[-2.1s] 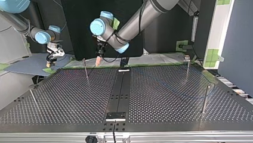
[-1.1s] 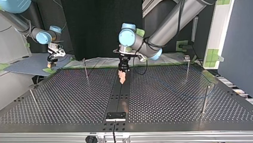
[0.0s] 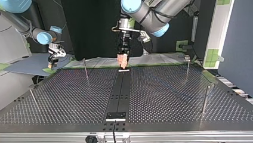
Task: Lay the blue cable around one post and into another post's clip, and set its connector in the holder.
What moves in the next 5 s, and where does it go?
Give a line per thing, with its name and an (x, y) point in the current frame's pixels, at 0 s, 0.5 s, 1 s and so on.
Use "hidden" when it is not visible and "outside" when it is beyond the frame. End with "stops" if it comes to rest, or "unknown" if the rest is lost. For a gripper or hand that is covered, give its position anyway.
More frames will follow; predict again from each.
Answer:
robot's left gripper: (122, 59) (135, 56) (153, 50) (162, 44) (169, 41) (171, 36) (175, 47) (183, 59) (201, 69) (224, 82) (229, 80)

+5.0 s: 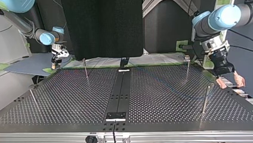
blue cable: (152, 75) (152, 75) (152, 75) (152, 75) (152, 75) (152, 75) (152, 75) (152, 75) (150, 75) (148, 75) (146, 76)
robot's left gripper: (229, 80) (222, 74) (215, 77) (210, 78) (216, 84) (218, 91) (218, 96) (214, 96) (212, 96) (215, 95) (215, 95)
robot's right gripper: (56, 66) (57, 66) (57, 66) (57, 66) (57, 67) (57, 67) (57, 67) (58, 66) (54, 67) (50, 65) (50, 68)

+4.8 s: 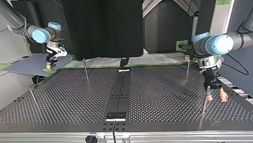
blue cable: (147, 75) (144, 76) (141, 76) (137, 75) (136, 75) stops
robot's right gripper: (51, 66) (47, 73) (45, 73) (32, 78) (30, 77) (32, 81) (31, 82) (32, 82) (33, 83) stops

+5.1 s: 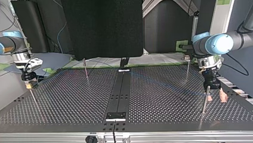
robot's left gripper: (214, 95) (214, 95) (214, 95) (215, 95) (215, 95) (215, 95) (215, 95) (215, 95) (215, 95) (218, 92) (217, 83)

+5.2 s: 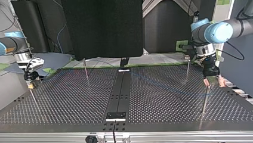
robot's left gripper: (212, 81) (205, 75) (200, 66) (183, 53) (175, 52) (168, 49) (160, 45) (149, 41) (143, 36) (136, 29) (137, 30)

